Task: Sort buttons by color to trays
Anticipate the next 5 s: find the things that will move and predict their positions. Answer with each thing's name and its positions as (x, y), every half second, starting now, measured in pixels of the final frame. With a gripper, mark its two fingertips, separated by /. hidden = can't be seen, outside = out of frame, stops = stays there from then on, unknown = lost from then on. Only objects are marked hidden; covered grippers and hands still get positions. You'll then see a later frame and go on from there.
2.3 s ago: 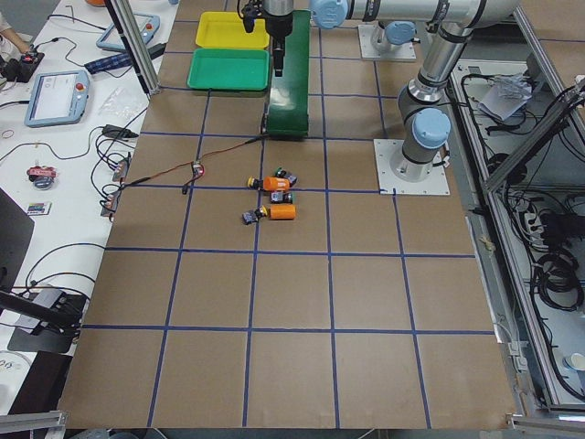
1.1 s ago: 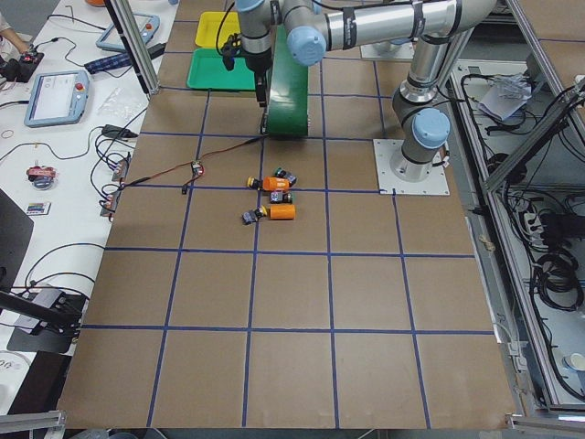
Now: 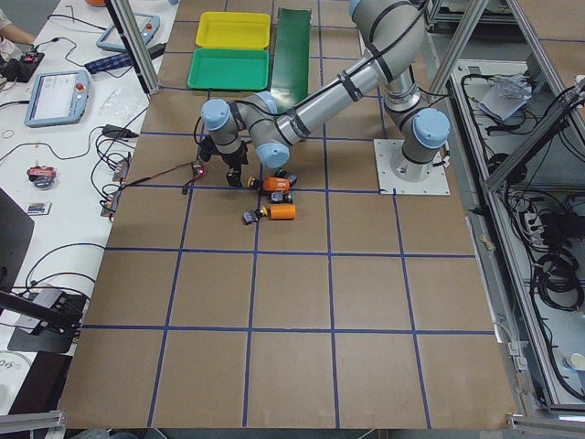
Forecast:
yellow-capped push button: (256, 183) (256, 183) (256, 183) (256, 183) (256, 183) (255, 183) (253, 182) (263, 150) (273, 116) (279, 106) (283, 106)
robot's left gripper: (240, 186)/(246, 165) (247, 188)/(253, 168) (249, 195)/(256, 176) (253, 196)/(260, 176) (255, 197)/(261, 179) (258, 194)/(261, 183) (250, 188)/(253, 180) (247, 144)/(249, 135) (268, 118)/(268, 110) (287, 116)/(285, 109) (287, 115)/(284, 101)

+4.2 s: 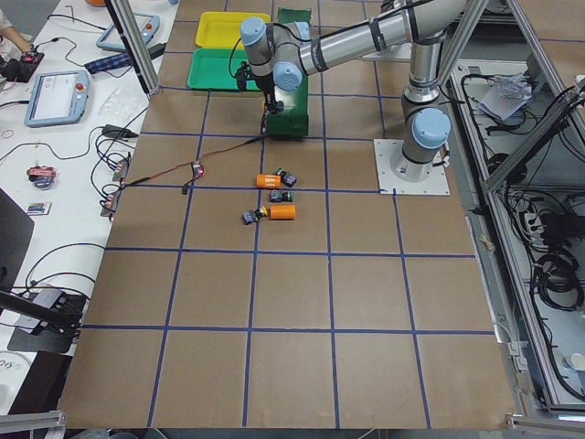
yellow-capped push button: (276, 106) (280, 106) (285, 106) (287, 106) hidden hidden (288, 94) hidden hidden hidden hidden
orange cylinder with white print: (268, 181) (268, 181) (268, 181) (268, 181) (268, 181) (268, 181) (268, 174) (269, 151) (276, 135) (284, 119) (290, 106)
robot's left gripper: (275, 114)/(275, 107) (289, 116)/(287, 109) (284, 115)/(281, 98) (269, 143)/(270, 124) (260, 177)/(264, 156) (259, 189)/(263, 169) (264, 188)/(266, 177) (263, 154)/(267, 144) (277, 111)/(288, 105) (282, 109)/(294, 107) (284, 108)/(297, 107)
robot's right gripper: outside outside outside outside outside outside outside outside outside (300, 3)/outside (297, 9)/outside

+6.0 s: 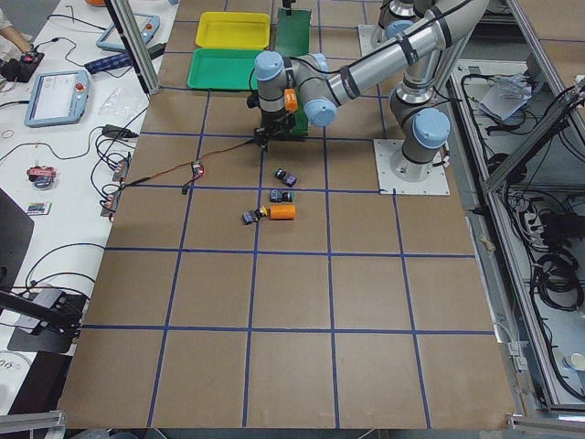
yellow-capped push button: hidden hidden (290, 67) (290, 64) (291, 60) (282, 46) (274, 31) (265, 23) (258, 22) (250, 21) (250, 24)
orange cylinder with white print: (291, 100) (291, 96) (291, 93) hidden hidden hidden hidden hidden hidden (292, 69) (292, 66)
green-capped push button: (285, 177) (285, 177) (285, 173) (283, 160) (281, 147) (286, 132) (292, 117) (295, 108) hidden hidden hidden
robot's left gripper: (267, 151)/(287, 139) (286, 181)/(301, 164) (284, 188)/(298, 172) (283, 180)/(290, 173) (279, 153)/(283, 145) (289, 122)/(289, 114) (297, 115)/(297, 107) (289, 116)/(288, 100) (281, 145)/(279, 126) (280, 179)/(277, 158) (280, 194)/(278, 174)
robot's right gripper: (289, 17)/(293, 5) (286, 25)/(290, 13) (282, 44)/(285, 32) (285, 57)/(287, 44) (288, 65)/(289, 52) (288, 64)/(289, 57) (277, 46)/(278, 41) (261, 22)/(262, 17) (250, 19)/(251, 15) (248, 24)/(248, 19) (246, 26)/(248, 15)

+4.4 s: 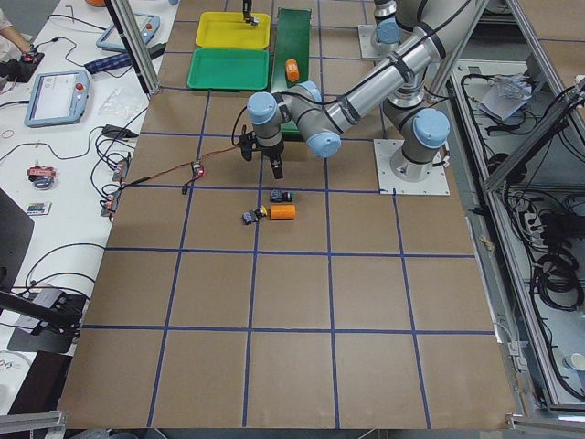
orange cylinder with white print: (292, 69) (292, 66) (292, 63) (292, 61) hidden hidden hidden hidden hidden hidden (294, 39)
green-capped push button: hidden hidden (295, 91) (295, 89) (295, 86) (295, 82) (295, 80) hidden hidden hidden (296, 65)
green-capped push button: (282, 197) (282, 197) (282, 197) (282, 193) (281, 164) (281, 135) (281, 113) (283, 109) (284, 105) (284, 101) (284, 97)
robot's left gripper: (280, 177)/(276, 156) (280, 193)/(278, 172) (281, 203)/(278, 182) (283, 204)/(282, 187) (280, 193)/(280, 184) (278, 145)/(279, 137) (282, 116)/(283, 108) (283, 113)/(284, 101) (277, 111)/(277, 92) (275, 158)/(272, 136) (275, 198)/(274, 175)
robot's right gripper: (248, 23)/(248, 19) (247, 25)/(248, 16) (247, 24)/(250, 12) (259, 5)/outside outside outside (283, 7)/outside (285, 13)/(285, 2) (284, 23)/(285, 11) (280, 45)/(282, 33) (283, 59)/(286, 46)

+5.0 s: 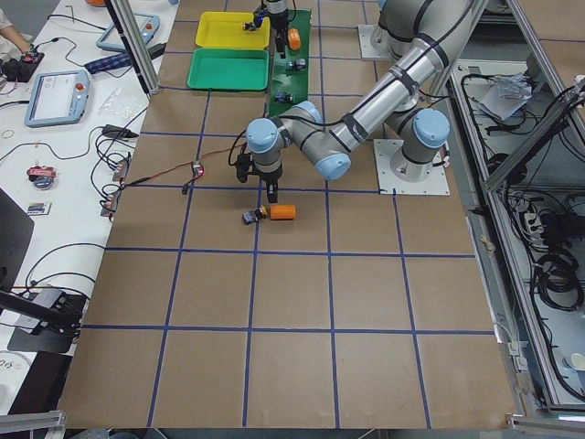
orange cylinder with white print: (294, 39) (294, 36) (295, 34) (295, 31) hidden hidden hidden hidden hidden (295, 15) (296, 13)
green-capped push button: (296, 65) (296, 62) (293, 57) (280, 50) (263, 48) (254, 54) (245, 61) stops
plain orange cylinder: (282, 212) (282, 210) (281, 196) (279, 161) (282, 128) (287, 119) (291, 110) (291, 106) (291, 103) (291, 99) (291, 96)
robot's left gripper: (275, 199)/(274, 176) (280, 221)/(280, 198) (280, 218)/(281, 206) (274, 169)/(276, 158) (278, 116)/(287, 109) (284, 110)/(296, 107) (284, 110)/(297, 107) (278, 103)/(300, 98) (271, 131)/(289, 119) (256, 165)/(264, 146) (250, 203)/(248, 181)
robot's right gripper: (283, 59)/(286, 46) (290, 67)/(293, 54) (294, 66)/(295, 60) (277, 53)/(279, 48) (252, 52)/(254, 47) (244, 59)/(246, 53) (241, 56)/(245, 45) (256, 40)/(260, 28) (275, 38)/(279, 25) (280, 45)/(285, 33) (281, 55)/(286, 44)

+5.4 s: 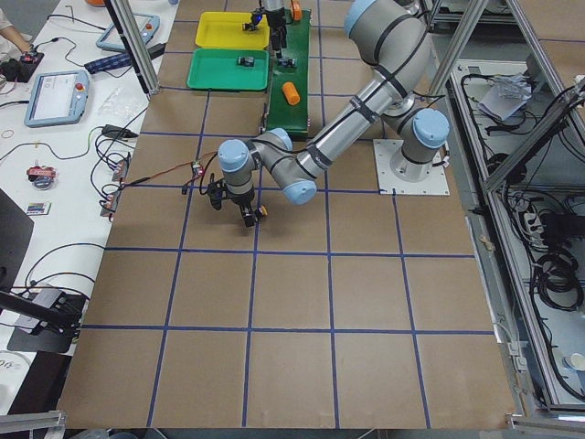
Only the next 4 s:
green-capped push button: (286, 62) (279, 54) (273, 46) (265, 41) (254, 52) (242, 64) (241, 69) stops
plain orange cylinder: (291, 93) hidden hidden hidden hidden (292, 76) (292, 72) (292, 69) (292, 66)
yellow-capped push button: (254, 215) (259, 186) (263, 157) (268, 131) (274, 120) (281, 110) (283, 103) (283, 99) (283, 95)
robot's left gripper: (251, 225)/(245, 204) (250, 224)/(247, 212) (254, 195)/(251, 186) (263, 134)/(264, 126) (274, 113)/(274, 105) (276, 110)/(277, 93) (277, 82)/(278, 64) (295, 59)/(297, 40) (283, 75)/(284, 55)
robot's right gripper: (280, 59)/(285, 50) (281, 63)/(285, 56) (281, 61)/(283, 57) (260, 50)/(263, 46) (239, 56)/(242, 52) (236, 62)/(239, 58) (234, 61)/(240, 51) (241, 42)/(247, 33) (262, 19)/(267, 8)

